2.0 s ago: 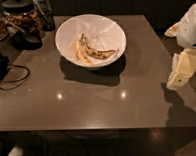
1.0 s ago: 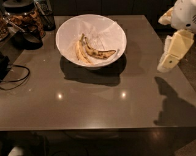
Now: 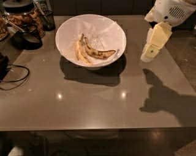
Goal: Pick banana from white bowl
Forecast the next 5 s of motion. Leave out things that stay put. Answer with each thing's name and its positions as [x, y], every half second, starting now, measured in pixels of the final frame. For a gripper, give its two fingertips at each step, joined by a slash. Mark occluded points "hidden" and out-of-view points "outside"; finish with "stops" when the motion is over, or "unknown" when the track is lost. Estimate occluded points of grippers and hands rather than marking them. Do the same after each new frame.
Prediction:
robot gripper with cream fingers: [145, 60]/[145, 19] [137, 55]/[138, 17] [129, 50]/[131, 14] [121, 45]/[124, 12] [114, 41]/[118, 11] [111, 41]/[116, 11] [107, 42]/[114, 13] [106, 43]/[112, 16] [105, 46]/[111, 21] [104, 48]/[109, 23] [103, 51]/[107, 26]

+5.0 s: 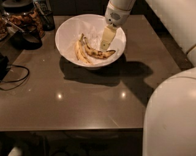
robot gripper with cream fingers: [103, 51]/[107, 26] [100, 52]/[105, 28] [99, 53]/[102, 30] [96, 56]/[99, 33] [93, 59]/[96, 37] [92, 61]/[95, 39] [91, 62]/[94, 42] [91, 61]/[94, 45] [93, 57]/[94, 51] stops

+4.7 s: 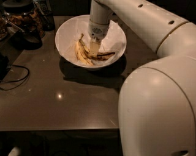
robot gripper with cream fingers: [93, 57]/[94, 51] [93, 57]/[94, 51] [93, 57]/[95, 51] [93, 59]/[95, 50] [92, 62]/[95, 46] [91, 63]/[96, 44] [93, 62]/[97, 47] [94, 62]/[97, 48] [94, 62]/[98, 48] [94, 61]/[97, 50] [94, 61]/[96, 52]

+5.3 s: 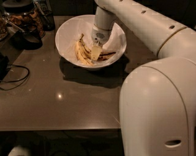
brown-spotted banana: [96, 54] [95, 54] [96, 54] [99, 51] [101, 47] [102, 46] [106, 45] [105, 45] [106, 45] [108, 48] [110, 48]
robot gripper with cream fingers: [94, 61]/[96, 53] [94, 61]/[96, 53] [95, 60]/[97, 52] [97, 58]/[99, 50] [100, 54]/[102, 47] [100, 53]/[102, 45] [103, 52]/[105, 45] [102, 52]/[104, 44] [103, 52]/[105, 44] [104, 55]/[106, 47] [105, 55]/[108, 47]

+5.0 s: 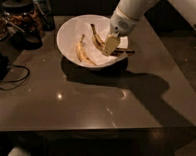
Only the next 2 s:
brown-spotted banana: [110, 48] [116, 52] [121, 54] [130, 63] [137, 73]
robot gripper with cream fingers: [105, 55]/[108, 47] [109, 59]/[112, 50] [115, 62]/[118, 52] [122, 71]/[125, 60] [128, 80]/[131, 69]

